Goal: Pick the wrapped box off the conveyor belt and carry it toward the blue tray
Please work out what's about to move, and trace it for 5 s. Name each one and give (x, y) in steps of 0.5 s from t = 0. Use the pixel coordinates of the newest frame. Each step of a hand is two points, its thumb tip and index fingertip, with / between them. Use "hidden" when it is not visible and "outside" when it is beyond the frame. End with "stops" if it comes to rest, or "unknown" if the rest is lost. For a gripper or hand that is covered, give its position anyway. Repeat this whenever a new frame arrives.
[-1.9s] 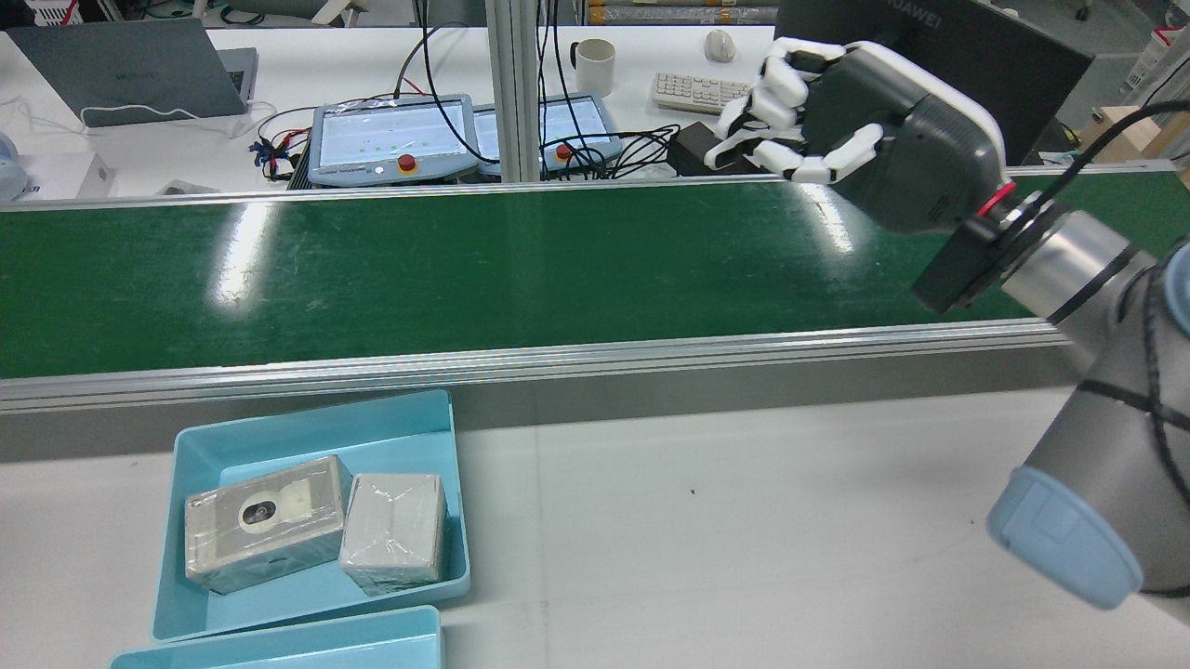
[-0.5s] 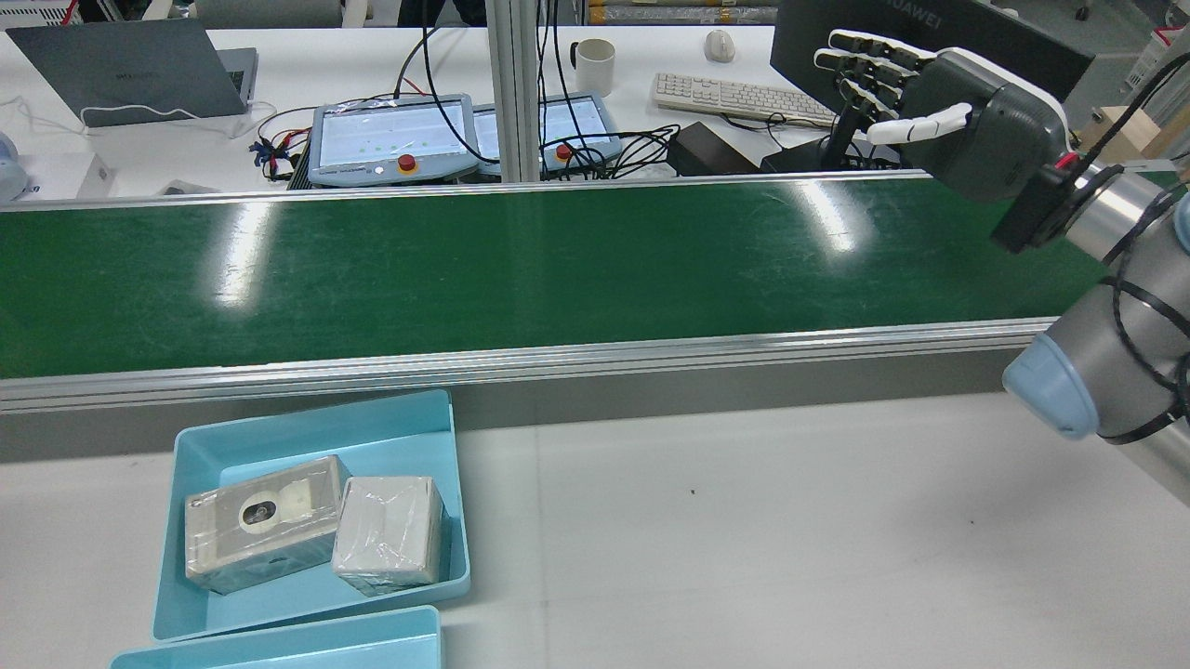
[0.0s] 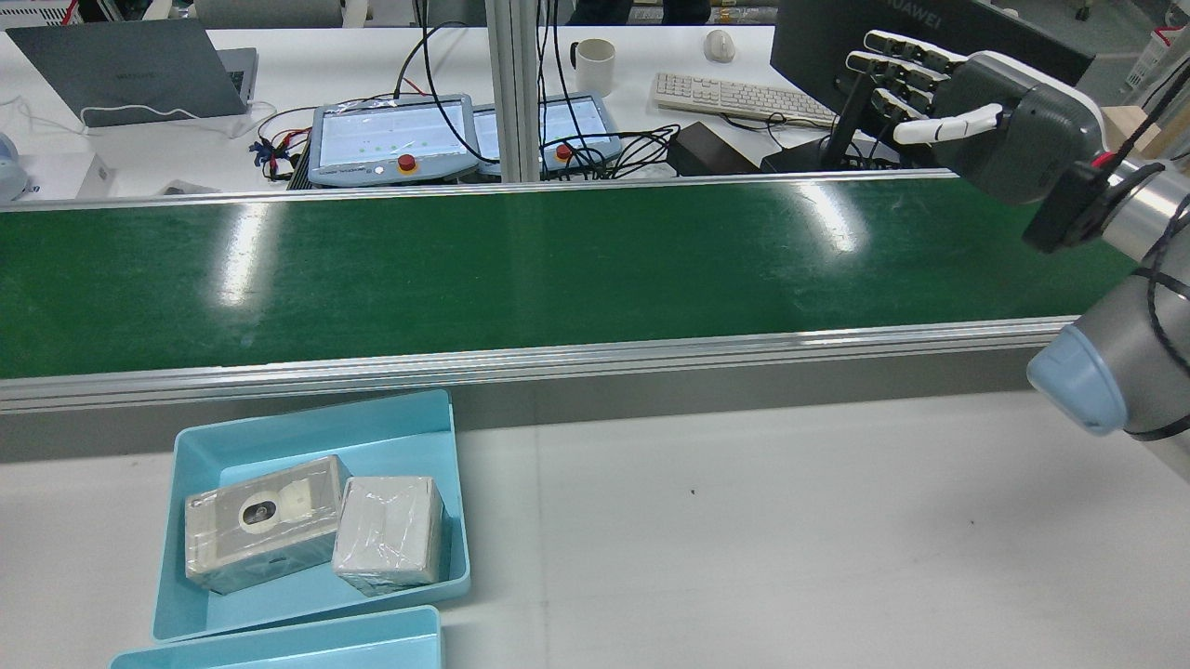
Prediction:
tall plastic-wrapped box: hidden (2, 266) (7, 264) (14, 260) (30, 251) (45, 241) (57, 236) (85, 233) (105, 231) (129, 230) (158, 230)
white computer mouse: (720, 45) (720, 45) (720, 45) (725, 45) (751, 48) stops
five-fingered robot hand: (896, 134)/(848, 58) (907, 128)/(859, 52) (913, 124)/(862, 46) (915, 123)/(861, 43) (903, 133)/(843, 55) (916, 128)/(846, 50) (915, 126)/(848, 48) (920, 128)/(851, 52) stops
human hand: outside outside outside (743, 44)/(727, 49) (768, 48)/(755, 54) stops

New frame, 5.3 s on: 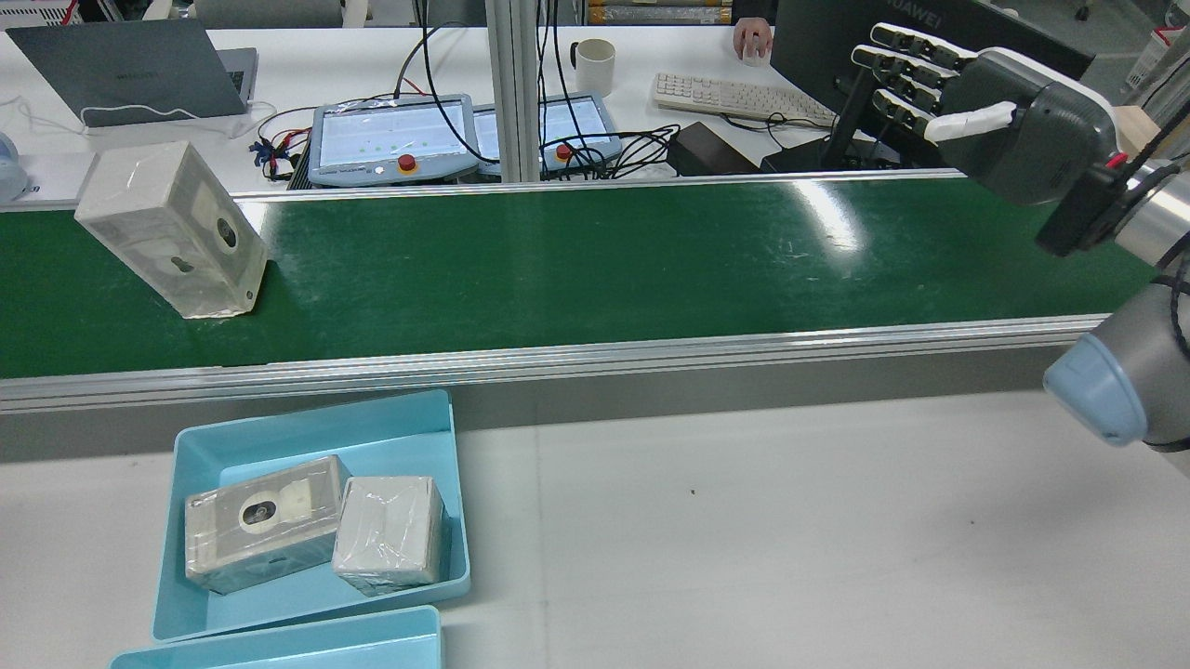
tall plastic-wrapped box: (177, 229) (205, 228) (235, 227) (267, 226) (299, 224) (331, 223) (367, 220) (402, 219) (425, 219) (441, 218) (477, 217)
five-fingered robot hand: (926, 132)/(853, 54) (931, 128)/(849, 47) (928, 126)/(848, 48) (927, 127)/(848, 50) (925, 128)/(848, 51) (924, 128)/(848, 52) (914, 131)/(846, 54) (919, 132)/(846, 54) (906, 144)/(833, 67) (883, 160)/(816, 84) (829, 147)/(771, 72)

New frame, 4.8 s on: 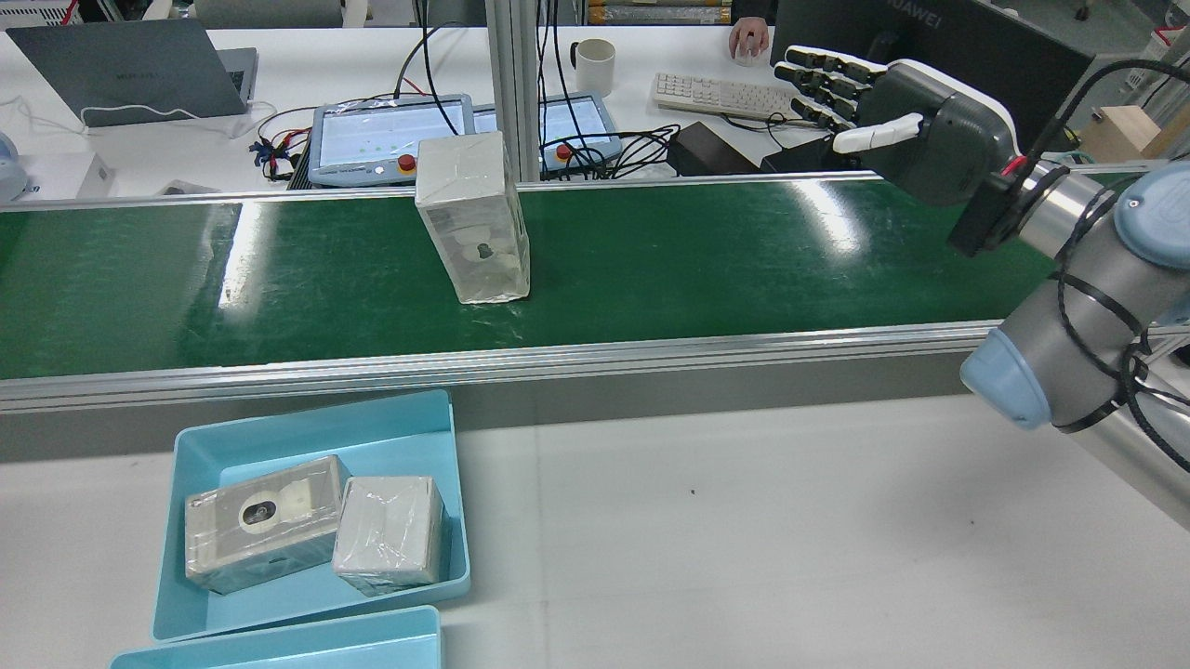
tall plastic-wrapped box: (472, 217) (487, 216) (535, 214) (559, 213) (583, 212) (619, 211) (647, 210) (671, 208) (691, 209) (697, 214) (666, 243)
five-fingered robot hand: (835, 145)/(775, 69) (816, 152)/(761, 80) (767, 205)/(715, 124) (761, 204)/(716, 131) (755, 203)/(718, 137) (759, 211)/(718, 139) (761, 218)/(717, 140) (746, 222)/(708, 144) (723, 228)/(696, 149) (703, 240)/(688, 156) (659, 263)/(649, 175)

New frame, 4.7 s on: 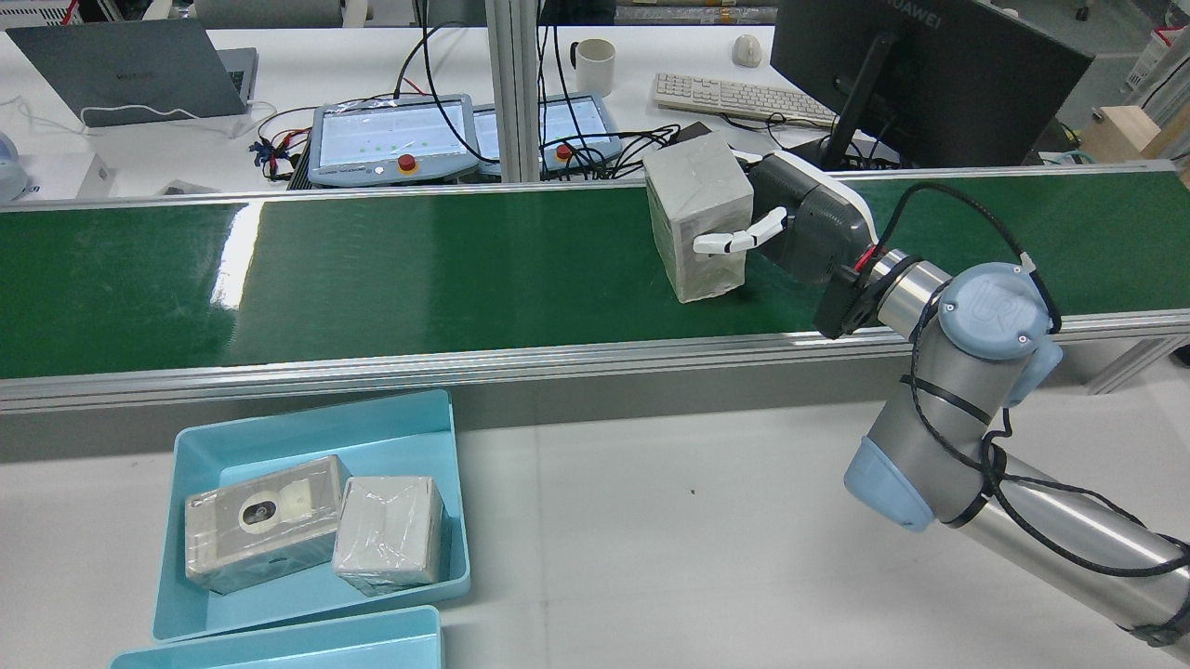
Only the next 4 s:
tall plastic-wrapped box: (699, 216) (633, 271) (543, 327) (408, 363) (365, 362) (323, 397) (281, 431) (316, 432) (342, 431)
five-fingered robot hand: (694, 245)/(684, 160) (625, 281)/(615, 190) (529, 323)/(525, 226) (375, 367)/(397, 260) (334, 369)/(359, 253) (322, 384)/(336, 231) (309, 399)/(314, 209) (498, 343)/(485, 210) (634, 303)/(610, 212)

